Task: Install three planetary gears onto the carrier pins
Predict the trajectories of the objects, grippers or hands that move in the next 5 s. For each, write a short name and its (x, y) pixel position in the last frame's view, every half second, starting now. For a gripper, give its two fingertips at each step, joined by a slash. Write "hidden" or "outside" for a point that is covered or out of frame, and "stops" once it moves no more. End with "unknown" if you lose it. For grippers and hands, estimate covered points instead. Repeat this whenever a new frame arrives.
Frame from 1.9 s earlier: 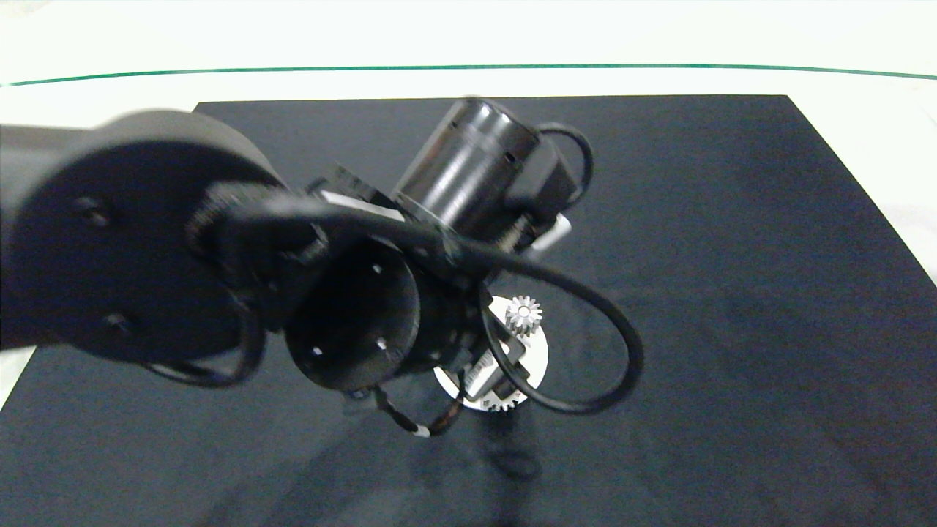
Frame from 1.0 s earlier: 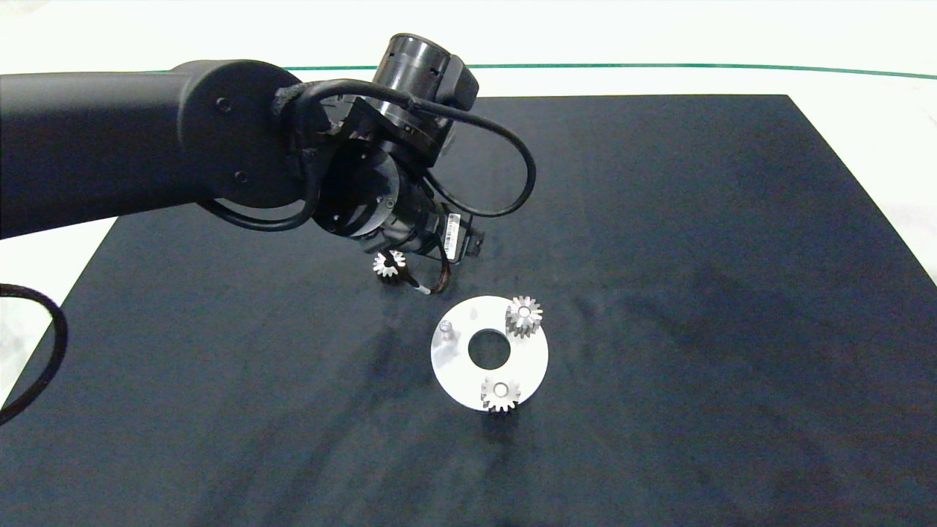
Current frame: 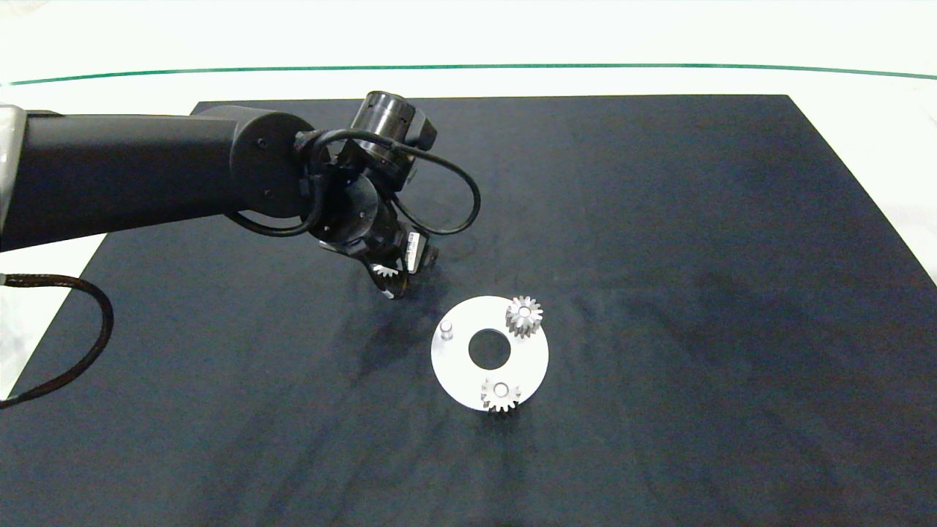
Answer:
robot's left gripper: (350, 235)/(420, 257) (349, 244)/(419, 265) (349, 249)/(417, 268) (352, 252)/(412, 268) (358, 255)/(408, 267) (364, 257)/(403, 267) (370, 261)/(400, 268) (385, 259)/(403, 263) (393, 263)/(402, 265) (384, 261)/(392, 262) (379, 267)/(379, 267)

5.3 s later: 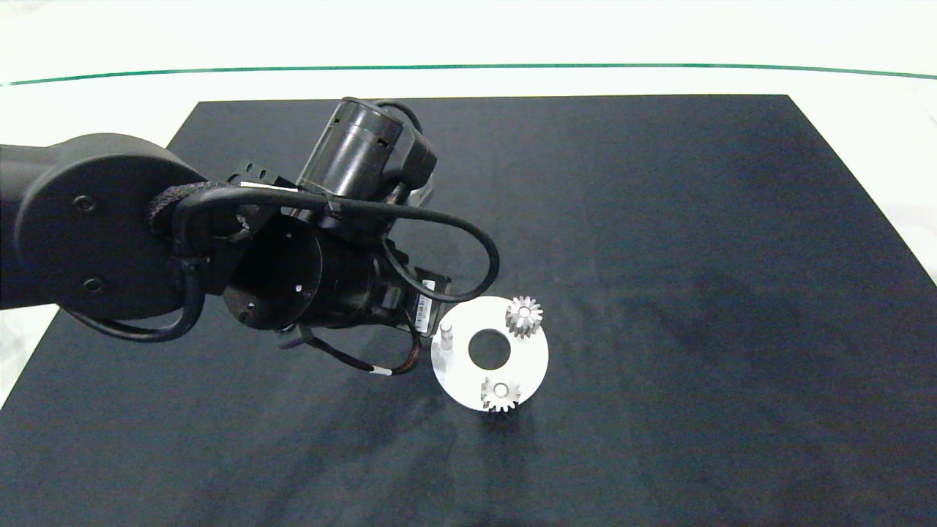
robot's left gripper: (408, 289)/(408, 289) (445, 306)/(445, 306) (441, 300)/(441, 300) (432, 312)/(432, 312) (439, 307)/(439, 307) (440, 313)/(440, 313) (440, 317)/(440, 317) (408, 301)/(470, 340) (406, 302)/(475, 346) (373, 275)/(449, 319) (165, 248)/(268, 275)
robot's right gripper: outside outside outside outside outside outside outside outside outside (757, 85)/outside outside

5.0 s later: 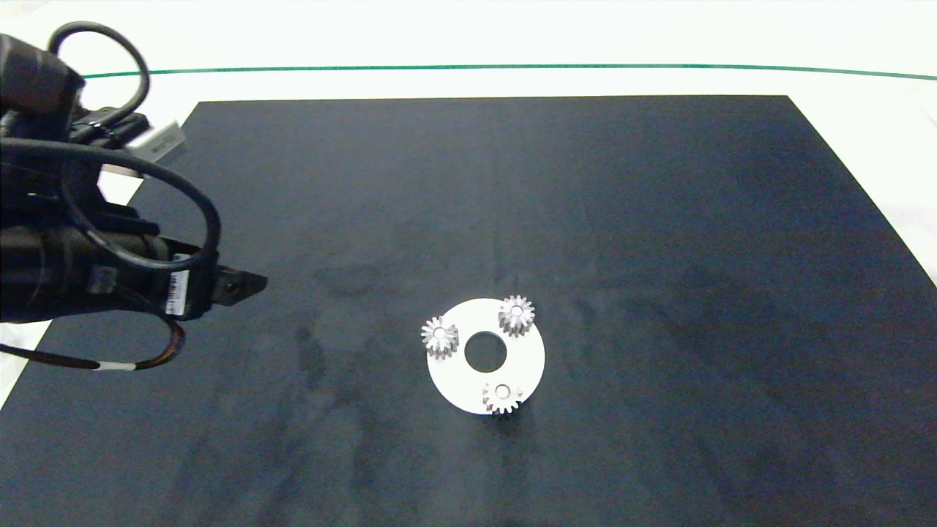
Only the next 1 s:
robot's left gripper: (165, 248)/(268, 275) outside/(103, 292) outside

